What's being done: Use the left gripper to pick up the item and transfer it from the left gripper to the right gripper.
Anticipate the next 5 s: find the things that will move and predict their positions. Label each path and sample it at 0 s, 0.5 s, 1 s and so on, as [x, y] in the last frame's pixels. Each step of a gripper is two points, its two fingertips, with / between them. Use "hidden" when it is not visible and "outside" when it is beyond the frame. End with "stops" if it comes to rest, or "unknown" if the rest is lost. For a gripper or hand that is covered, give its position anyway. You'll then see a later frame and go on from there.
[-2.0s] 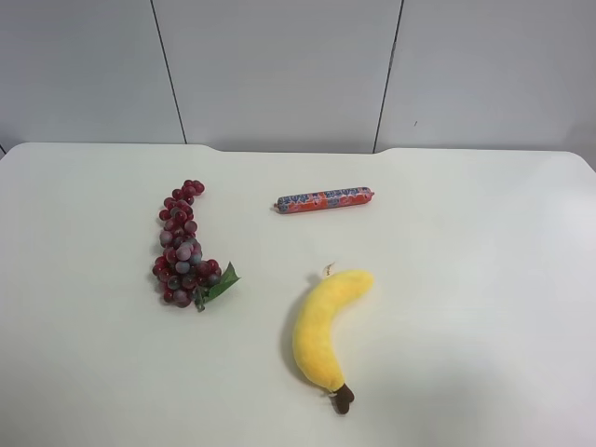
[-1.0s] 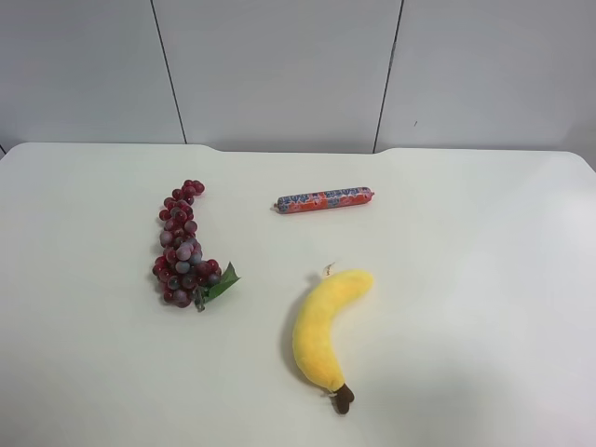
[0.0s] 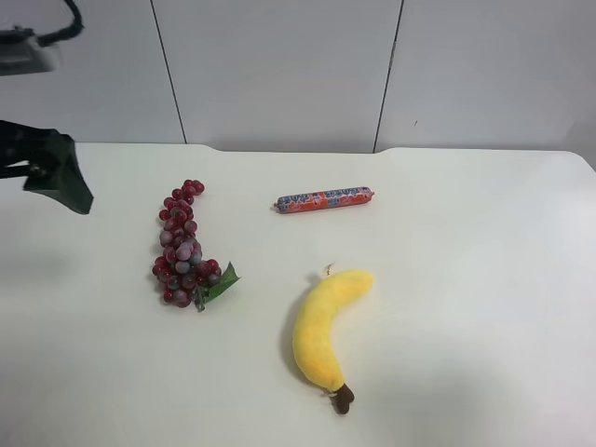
bunch of red grapes: [185, 251] [185, 251] [185, 251] [185, 251] [185, 252] [186, 252] [188, 255] [183, 260] [175, 265] [144, 254] [123, 217]
left gripper: [0, 222]/[88, 213] [76, 248]/[162, 241] [117, 251]/[198, 238] [137, 263]/[213, 250] [150, 276]/[222, 263] [157, 276]/[223, 264] [169, 271]/[207, 265] [165, 269]/[195, 264] [155, 270]/[188, 266] [123, 247]/[158, 247] [114, 202]/[147, 209]

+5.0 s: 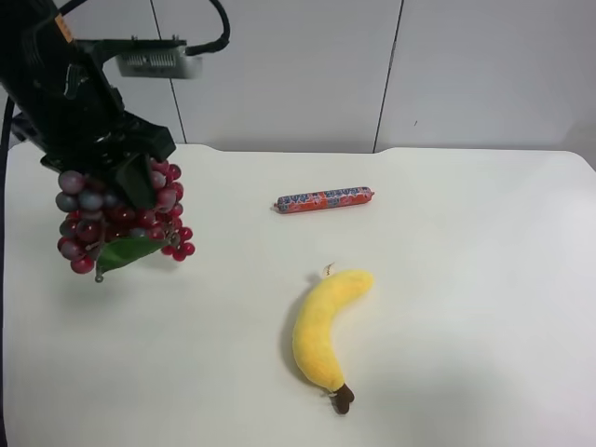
bunch of red grapes: [121, 213] [190, 193] [255, 199] [279, 199] [283, 196] [288, 190] stops
left gripper: [114, 198]/[146, 206] [190, 171]/[214, 191] [258, 177]/[274, 207] [279, 175]/[292, 209] [283, 173]/[294, 207] [288, 166]/[299, 201] [290, 165]/[300, 200] [290, 165]/[299, 199] [291, 165]/[297, 200] stops
right gripper: outside outside outside outside outside outside [486, 206]/[553, 128] [374, 240]/[417, 149] [314, 254]/[342, 159] [307, 251]/[328, 170] [313, 232]/[326, 186]

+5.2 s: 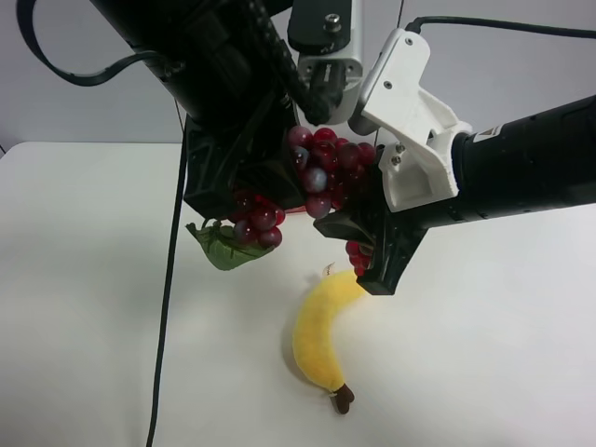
bunch of red grapes: [292, 193] [296, 199] [304, 204] [307, 204] [306, 205] [307, 203] [308, 197] [310, 192] [334, 195] [388, 178] [450, 178]
left gripper: [296, 166]/[298, 204] [303, 151]/[299, 217] [289, 112]/[281, 219] [202, 84]/[210, 193] outside outside outside outside outside outside outside
right gripper: [315, 226]/[325, 191] [315, 227]/[325, 193] [315, 228]/[325, 194] [315, 228]/[325, 194] [315, 228]/[325, 194] [315, 226]/[325, 192] [314, 222]/[325, 188] [314, 217]/[326, 184] [332, 214]/[342, 184] [381, 191]/[393, 167] [441, 183]/[456, 167]

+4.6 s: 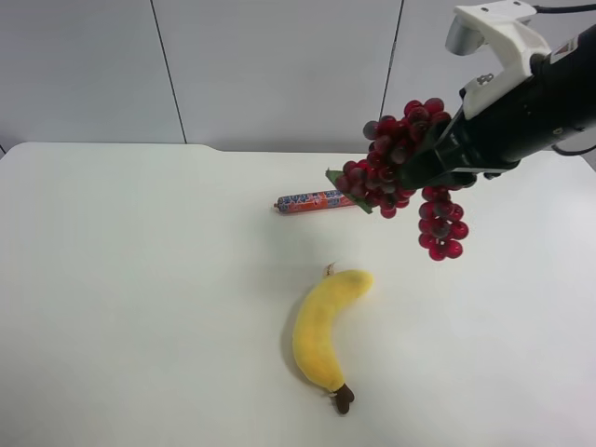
bunch of red grapes: [408, 168] [466, 182] [478, 204] [461, 232] [453, 247] [429, 250] stops
right gripper: [400, 179]/[413, 157] [457, 185]/[472, 171] [470, 203]/[487, 195] [454, 246]/[474, 240] [442, 272]/[479, 265] [428, 270]/[488, 265] [438, 222]/[503, 218] [497, 165]/[569, 164] outside outside outside

